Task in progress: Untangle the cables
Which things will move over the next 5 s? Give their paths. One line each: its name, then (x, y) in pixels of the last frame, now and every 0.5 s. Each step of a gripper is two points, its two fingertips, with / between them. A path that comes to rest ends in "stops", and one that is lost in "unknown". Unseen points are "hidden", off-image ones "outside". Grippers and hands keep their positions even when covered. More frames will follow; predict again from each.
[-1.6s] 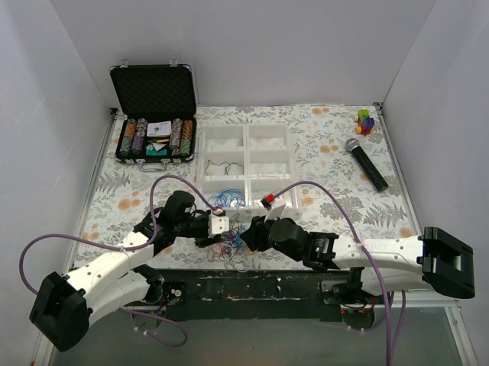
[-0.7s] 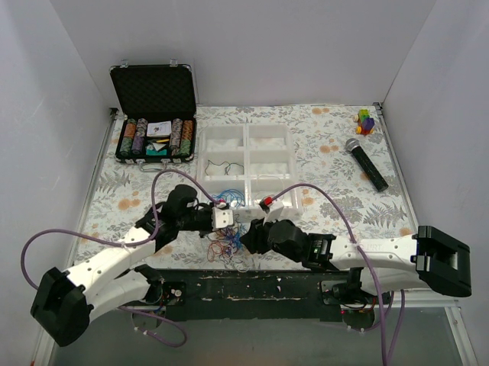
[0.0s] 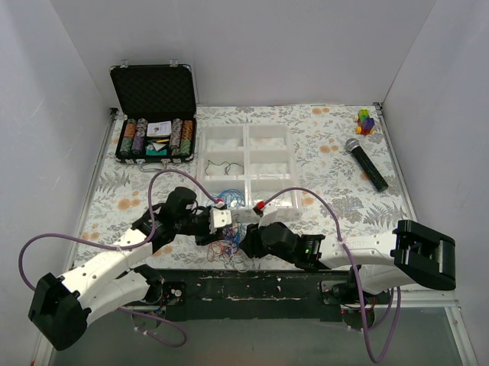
thin purple cable: (233, 233) (233, 230) (234, 225) (240, 205) (238, 197) (237, 209) (235, 213) (233, 214) (228, 197) (219, 165) (210, 126)
thin purple cable: (236, 240) (236, 240) (236, 240) (238, 234) (240, 231) (243, 233) (242, 233) (241, 234) (243, 234) stops
robot's left gripper: (224, 228)/(225, 237) (227, 227)/(230, 234) (229, 226)/(229, 227) (242, 178)/(243, 180) (231, 169)/(231, 170) (228, 198)/(228, 200) (229, 204)/(229, 205) (228, 202)/(228, 203) (222, 174)/(222, 176) (184, 113)/(185, 115) (173, 49)/(175, 50)
robot's right gripper: (239, 244)/(247, 241) (241, 247)/(247, 244) (240, 247)/(246, 245) (243, 252)/(248, 250) (246, 248)/(251, 246) (244, 212)/(252, 208) (235, 208)/(244, 203) (231, 208)/(231, 208) (238, 215)/(238, 215) (258, 243)/(258, 243) (260, 251)/(260, 251)

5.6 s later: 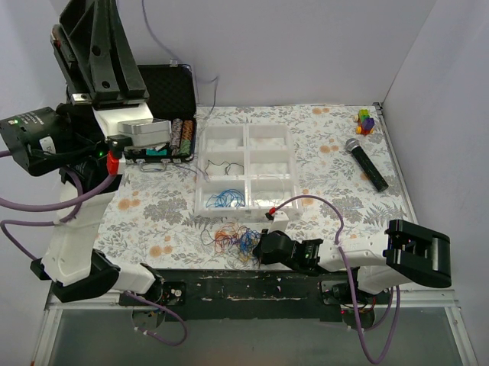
thin purple cable: (191, 91) (205, 114) (219, 142) (214, 146) (216, 151) (226, 156) (255, 152) (279, 146) (261, 144) (266, 142) (265, 146)
robot's left gripper: outside (182, 44)/(184, 45) (205, 105)/(206, 106) (207, 108)/(208, 109) (207, 112)/(208, 113) (208, 111)/(209, 113) (203, 114)/(204, 115) (216, 133)/(233, 158) (199, 145)/(216, 173) (190, 155)/(206, 183) (189, 155)/(205, 184)
robot's right gripper: (254, 251)/(254, 251) (249, 251)/(256, 250) (234, 230)/(248, 223) (231, 220)/(250, 204) (208, 189)/(231, 171) (218, 166)/(218, 166) (244, 146)/(244, 146) (270, 116)/(270, 116) (267, 112)/(267, 112) (266, 111)/(266, 111) (266, 119)/(266, 119)

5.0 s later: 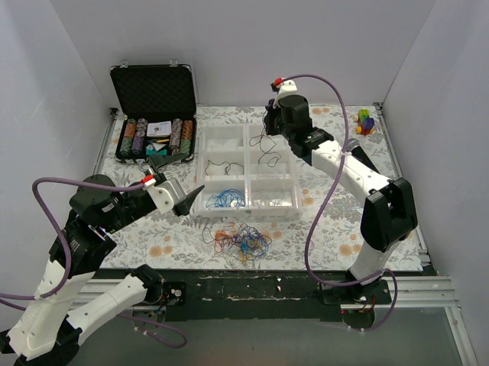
thin purple cable: (265, 146) (266, 156) (268, 161) (268, 160) (266, 159) (265, 161) (266, 162) stops
robot's left gripper: (189, 155)/(205, 184) (190, 156)/(205, 184) (191, 157)/(206, 185) (192, 157)/(206, 186) (192, 158)/(206, 186) (192, 158)/(206, 187) (191, 158)/(205, 187) (190, 158)/(205, 186) (189, 157)/(204, 186) (188, 159)/(203, 187) (184, 169)/(198, 199)
robot's right gripper: (266, 119)/(266, 119) (269, 137)/(269, 137) (270, 158)/(270, 158) (267, 164)/(279, 162) (272, 164)/(283, 162) (286, 174)/(301, 168) (301, 183)/(315, 174) (281, 146)/(284, 145) (268, 147)/(268, 147) (262, 154)/(262, 154) (268, 134)/(279, 134)

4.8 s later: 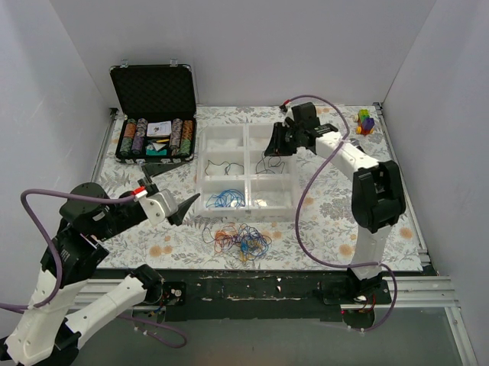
thin purple cable: (247, 238) (247, 238) (247, 238) (247, 238) (247, 238) (246, 237) (245, 232) (243, 227) (241, 224) (239, 223) (235, 216)
robot's left gripper: (186, 163)/(200, 192) (186, 170)/(199, 203) (194, 193)/(203, 224) (202, 205)/(209, 234) (201, 205)/(208, 234) (203, 201)/(211, 230) (213, 203)/(220, 231) (226, 201)/(230, 229) (232, 202)/(234, 225) (233, 210)/(233, 217) (231, 203)/(231, 204)
robot's right gripper: (266, 153)/(270, 154) (263, 154)/(276, 150) (256, 212)/(267, 208) (245, 230)/(253, 226) (244, 233)/(248, 231) (241, 231)/(241, 231) (243, 220)/(243, 220) (242, 217)/(242, 217) (236, 222)/(236, 222) (235, 225)/(235, 225) (233, 232)/(241, 223)

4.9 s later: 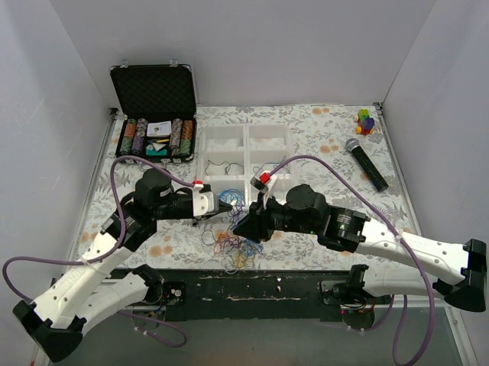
thin purple cable: (236, 218) (229, 209) (229, 195) (229, 182) (237, 175) (263, 161) stops
robot's left gripper: (232, 207)/(232, 209) (228, 193)/(229, 195) (223, 182)/(224, 183) (223, 168)/(224, 169) (233, 161)/(234, 163) (259, 145)/(259, 146) (267, 136)/(267, 137) (257, 156)/(260, 161) (252, 146)/(263, 166) (212, 175)/(225, 207) (195, 203)/(205, 234)
robot's right gripper: (233, 230)/(237, 225) (241, 235)/(257, 220) (245, 234)/(263, 222) (255, 236)/(273, 225) (269, 226)/(288, 219) (290, 216)/(309, 213) (297, 215)/(316, 213) (297, 216)/(316, 214) (290, 219)/(309, 217) (267, 229)/(288, 225) (251, 241)/(266, 237)

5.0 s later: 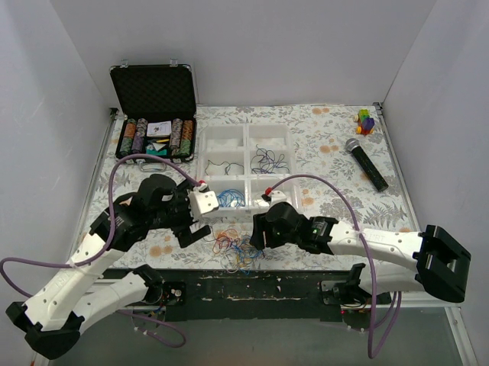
tangle of multicoloured cables: (238, 249) (238, 249) (239, 248) (253, 246) (248, 244) (242, 239) (241, 232) (235, 230) (240, 242) (246, 253) (248, 254)
thin purple cable: (226, 241) (226, 241) (232, 237) (250, 238) (243, 235) (237, 228) (231, 215) (230, 214) (223, 191) (217, 170) (222, 162)
robot's left gripper: (194, 203)/(205, 233) (192, 193)/(205, 223) (192, 187)/(205, 217) (203, 185)/(214, 219) (226, 192)/(230, 226) (243, 206)/(243, 207) (240, 187)/(240, 189) (237, 190)/(237, 191) (230, 172)/(230, 174) (209, 124)/(210, 126) (190, 73)/(192, 75)
robot's right gripper: (251, 241)/(265, 237) (258, 248)/(262, 246) (256, 229)/(256, 229) (252, 213)/(252, 213) (237, 200)/(237, 200) (232, 201)/(232, 201) (242, 218)/(255, 204) (232, 215)/(246, 202) (242, 227)/(246, 224) (263, 248)/(268, 246) (267, 246)/(273, 244)

